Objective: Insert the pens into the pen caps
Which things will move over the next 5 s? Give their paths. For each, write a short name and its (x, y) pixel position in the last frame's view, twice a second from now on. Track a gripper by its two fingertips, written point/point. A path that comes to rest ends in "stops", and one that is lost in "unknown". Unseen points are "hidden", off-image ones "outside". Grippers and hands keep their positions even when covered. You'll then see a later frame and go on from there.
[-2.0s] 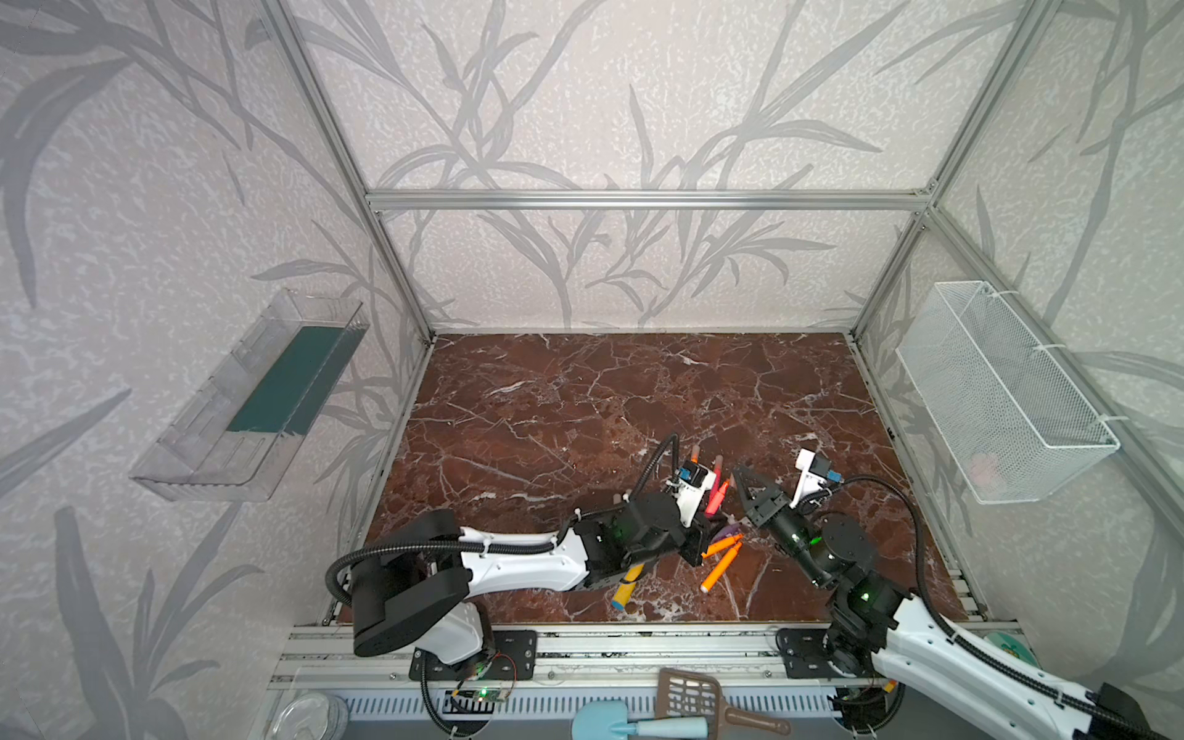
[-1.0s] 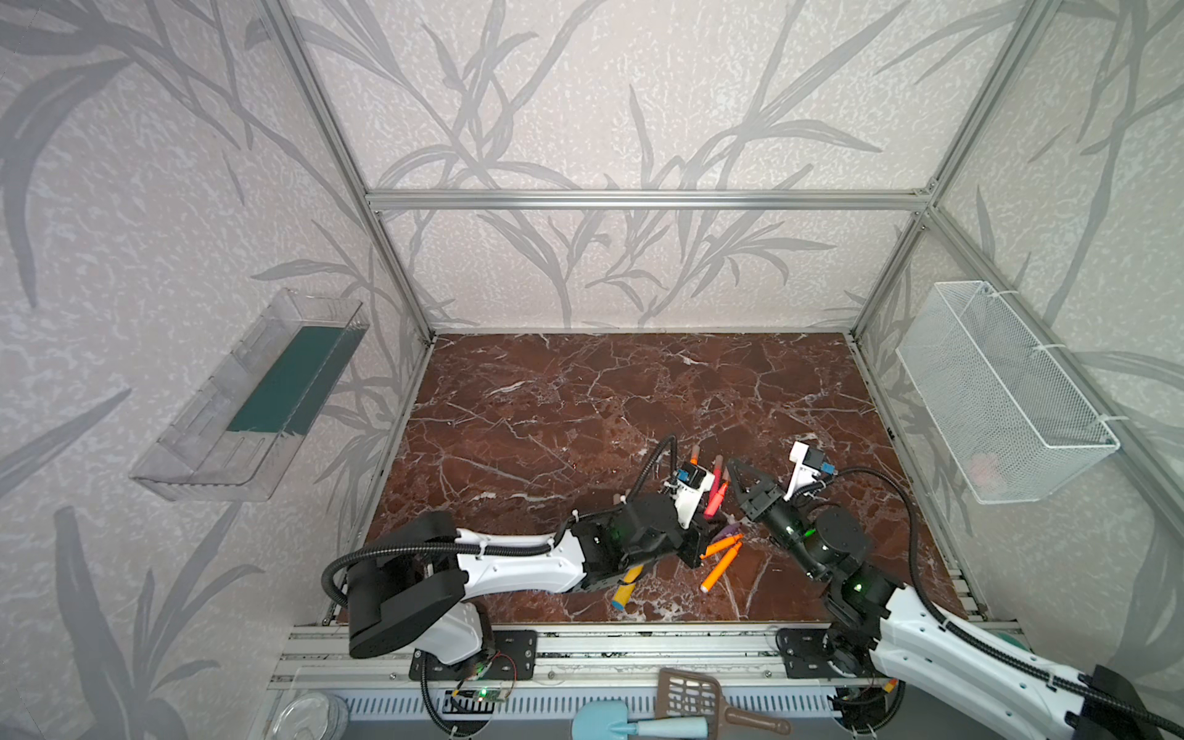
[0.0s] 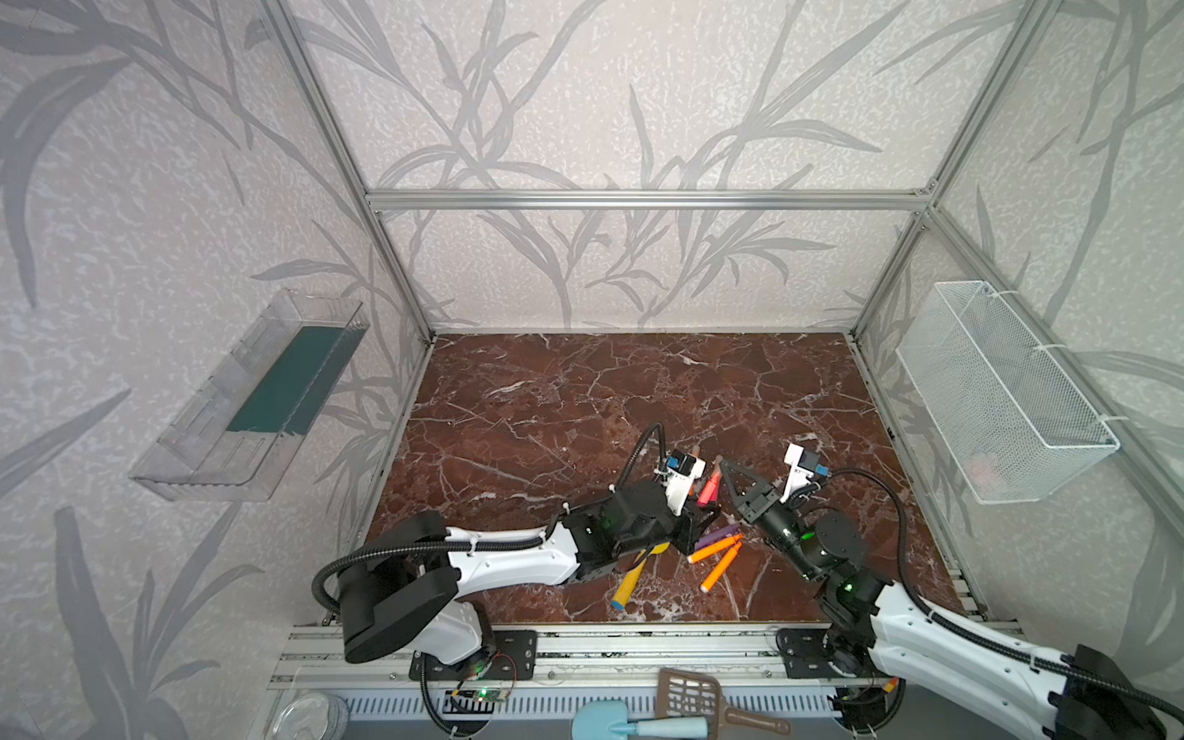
pink pen: (707, 492) (697, 486) (687, 488) (679, 495) (693, 515) (711, 527) (714, 524) (711, 523) (707, 522) (701, 516) (689, 509)
robot's left gripper: (715, 505)/(719, 508) (711, 502)/(716, 505) (697, 502)/(701, 505) (686, 510)/(690, 514) (696, 530)/(700, 535) (714, 542)/(718, 547) (716, 538)/(720, 543) (713, 533)/(717, 538) (711, 527)/(716, 532) (708, 517)/(712, 522) (691, 508)/(695, 513)
robot's right gripper: (722, 463)/(723, 464) (711, 458)/(712, 459) (693, 462)/(698, 462) (698, 466)/(715, 468) (717, 452)/(733, 453) (712, 455)/(722, 456) (712, 455)/(719, 456) (711, 457)/(719, 457) (701, 462)/(705, 463) (699, 458)/(701, 458) (686, 452)/(688, 453)

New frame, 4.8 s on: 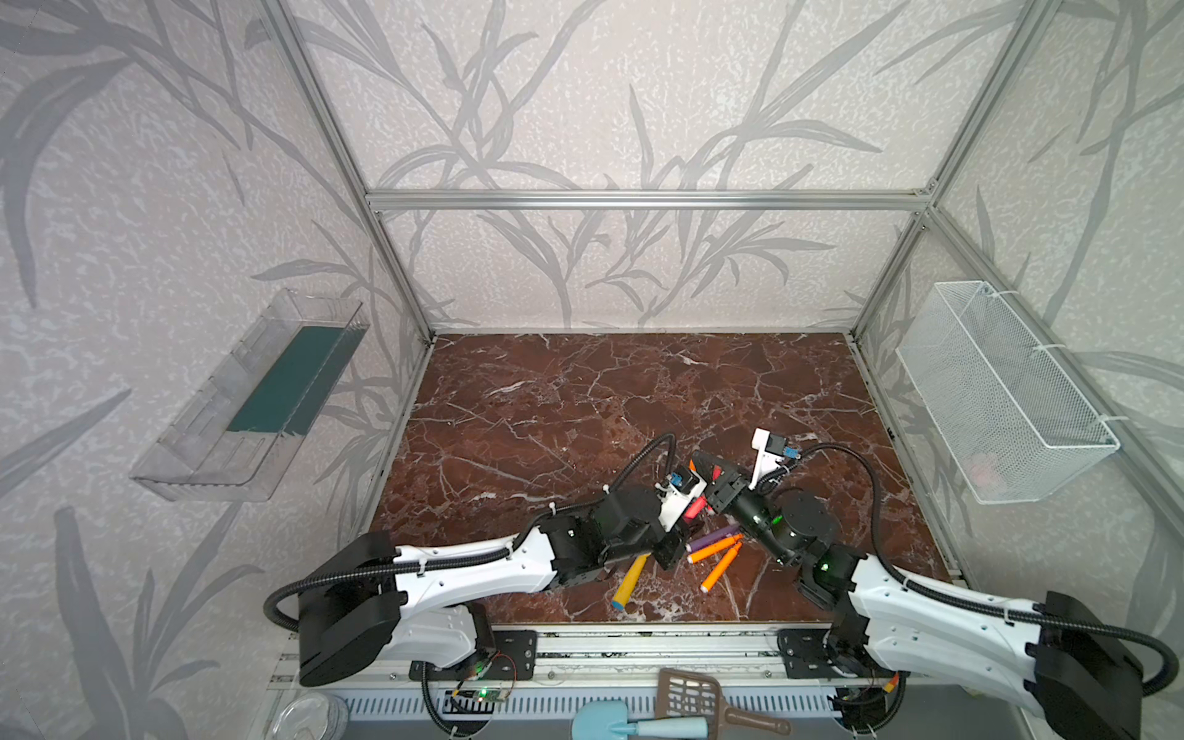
pink pen: (694, 511) (681, 505) (676, 511) (676, 520) (676, 509) (672, 502) (670, 504) (688, 504) (719, 501) (737, 497) (734, 489)
robot's left gripper: (699, 515)/(703, 520) (679, 506)/(684, 511) (676, 509)/(680, 514) (684, 523)/(688, 529) (684, 507)/(689, 512) (681, 501)/(685, 506) (681, 502)/(686, 506) (658, 483)/(688, 508) (616, 476)/(651, 489) (617, 480)/(651, 495) (630, 492)/(662, 511)
robot's right gripper: (692, 456)/(694, 456) (678, 454)/(680, 455) (668, 453)/(671, 453) (674, 468)/(676, 468) (663, 488)/(671, 487) (663, 488)/(670, 486) (663, 488)/(667, 487) (712, 462)/(718, 463) (752, 468)/(757, 471) (736, 473)/(740, 476) (730, 467)/(739, 474)

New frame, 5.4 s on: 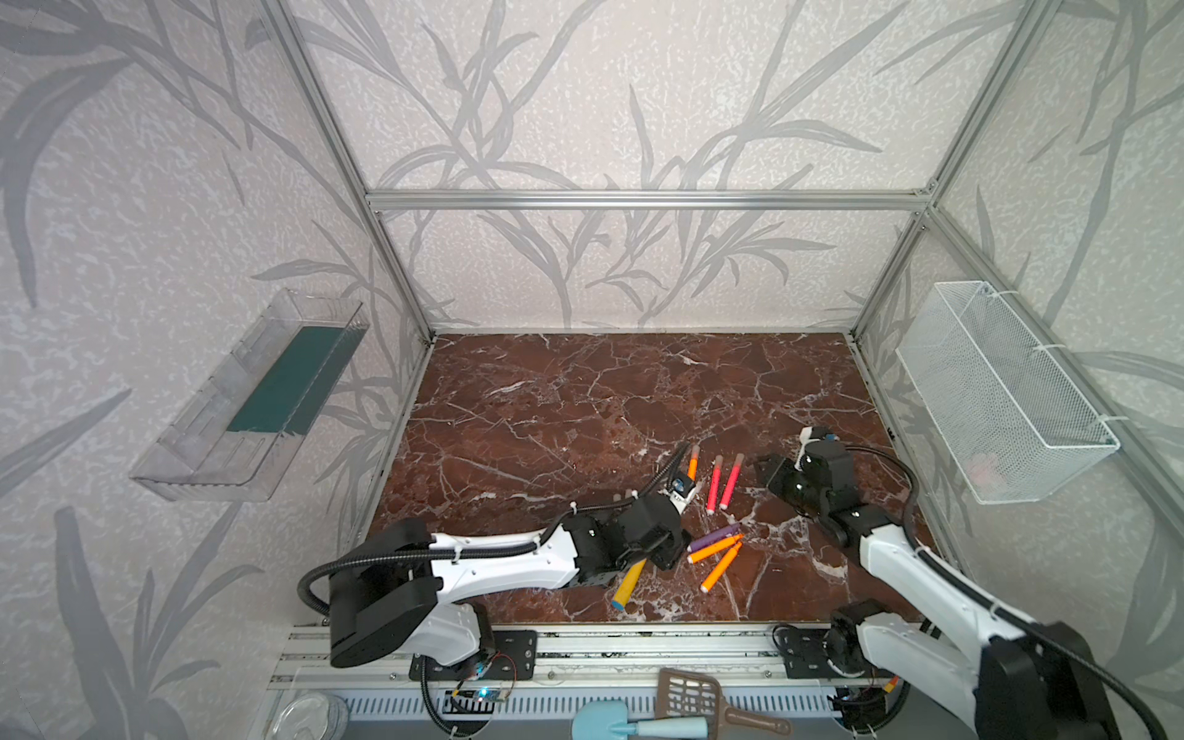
robot's left gripper: (668, 511)/(693, 533) (693, 524)/(711, 542) (695, 525)/(709, 539) (692, 526)/(706, 541) (698, 529)/(702, 534) (704, 519)/(708, 523) (707, 505)/(711, 508) (714, 509)/(718, 513) (715, 515)/(719, 519) (712, 512)/(720, 520) (716, 504)/(731, 519)
robot's right gripper: (756, 459)/(772, 470) (812, 470)/(836, 486) (810, 475)/(835, 490) (811, 473)/(836, 489) (809, 474)/(834, 490) (795, 472)/(813, 484) (748, 488)/(762, 495) (719, 489)/(731, 494) (722, 481)/(729, 484) (721, 481)/(723, 482) (717, 485)/(719, 487)

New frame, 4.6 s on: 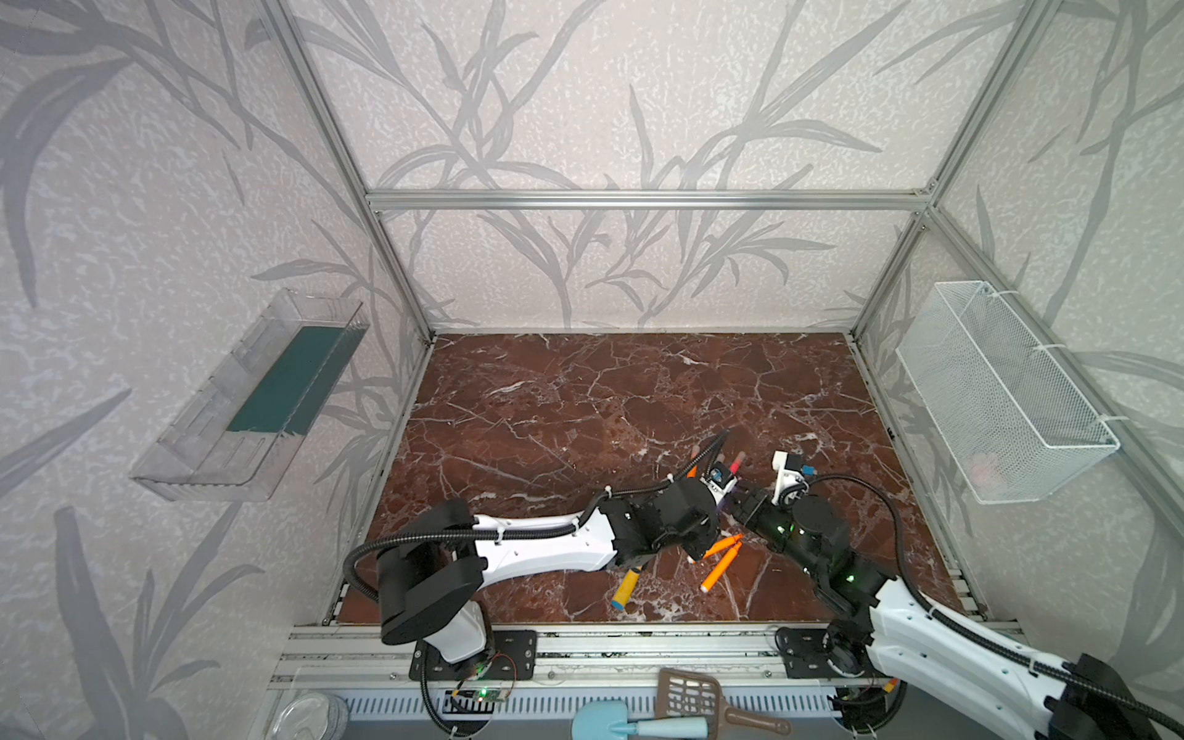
purple pen: hidden hidden (659, 468) (606, 456) hidden hidden hidden hidden hidden hidden (586, 490)
robot's left gripper: (711, 511)/(722, 522) (716, 505)/(731, 519) (715, 503)/(720, 507) (603, 463)/(609, 464) (544, 436)/(550, 436) (540, 448)/(546, 448) (524, 443)/(531, 442) (516, 446)/(522, 444) (517, 447)/(523, 445) (524, 454)/(530, 453) (597, 497)/(602, 498)
robot's right gripper: (720, 481)/(723, 482) (716, 485)/(718, 487) (713, 484)/(718, 490) (700, 471)/(716, 478) (661, 477)/(682, 475) (625, 488)/(642, 483) (609, 490)/(621, 486) (605, 502)/(616, 497) (605, 502)/(614, 498) (616, 503)/(621, 501) (690, 472)/(695, 472)

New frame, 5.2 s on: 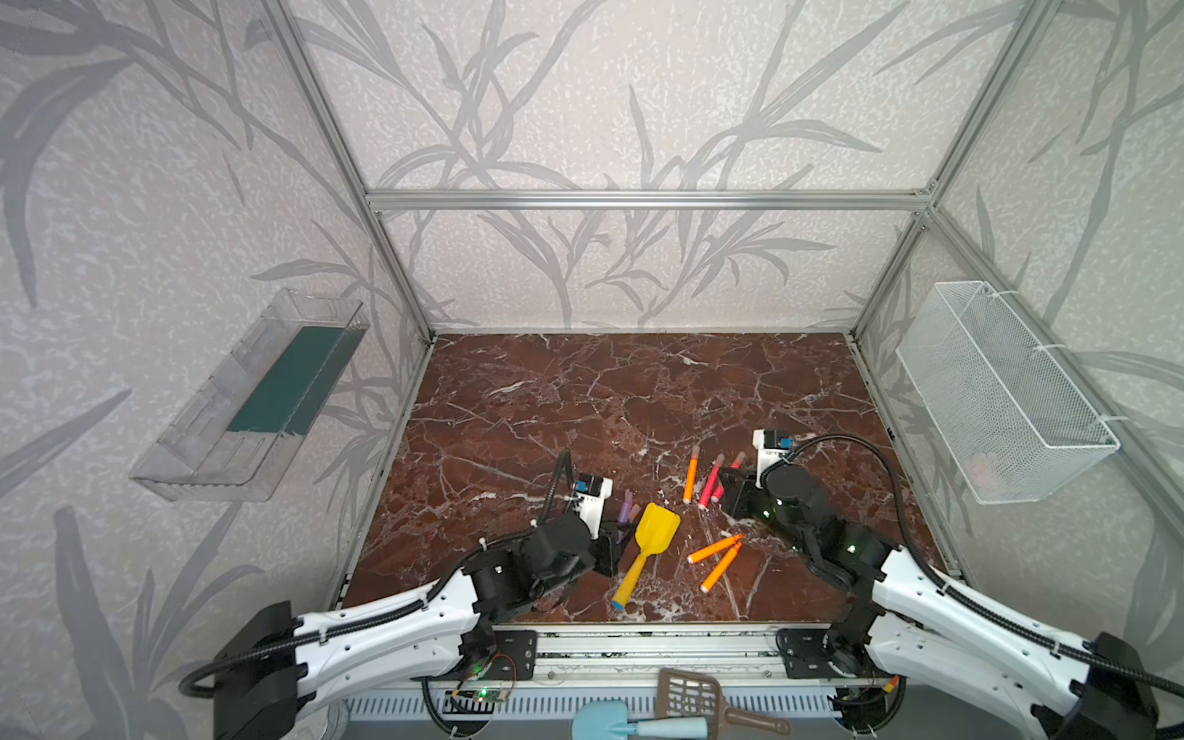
purple pen: (623, 516) (683, 542) (693, 535) (700, 530) (705, 527) (705, 523) (705, 520) (705, 520) (705, 518) (699, 512) (694, 508)
robot's left gripper: (632, 527)/(636, 528) (688, 554)/(692, 557) (711, 552)/(716, 556) (707, 540)/(712, 543) (710, 537)/(715, 540) (710, 532)/(715, 534) (713, 533)/(718, 535) (714, 533)/(718, 536) (713, 528)/(717, 530) (707, 522)/(711, 524) (703, 518)/(707, 520)

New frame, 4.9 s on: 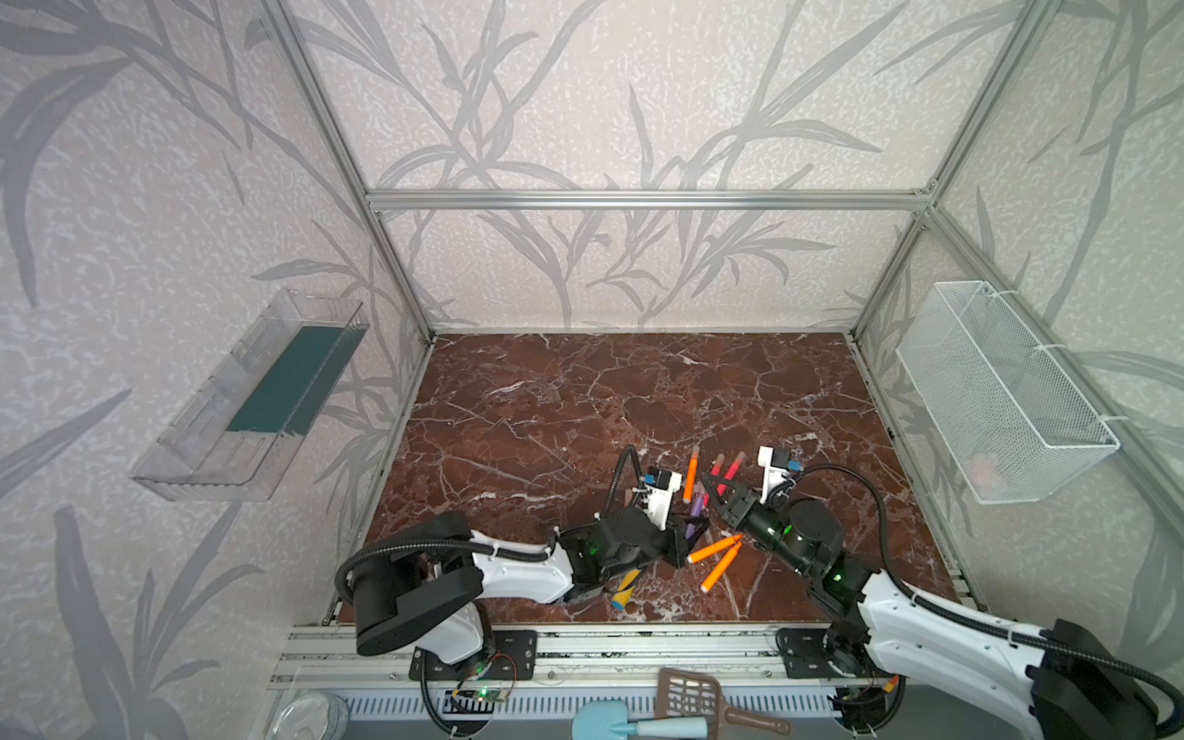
purple pen: (696, 511) (691, 502) (691, 502) (706, 517) (717, 528) (718, 528) (714, 526) (706, 522) (696, 519) (685, 518) (678, 523)
translucent pen cap: (703, 487) (699, 476) (700, 477) (714, 494) (725, 506) (726, 506) (723, 503) (720, 501) hidden hidden hidden
robot's left gripper: (704, 518)/(708, 520) (699, 516)/(703, 518) (699, 507)/(703, 509) (716, 534)/(720, 537) (725, 540)/(729, 544) (725, 538)/(730, 542) (723, 533)/(727, 537) (713, 522)/(717, 526) (700, 522)/(705, 527) (691, 527)/(694, 531) (683, 526)/(687, 530)
robot's right gripper: (703, 478)/(705, 479) (704, 479)/(707, 480) (715, 484)/(727, 487) (721, 476)/(740, 479) (711, 468)/(727, 471) (710, 469)/(718, 469) (711, 470)/(713, 470) (707, 466)/(710, 466) (700, 469)/(703, 470) (686, 469)/(688, 469) (679, 470)/(681, 470)

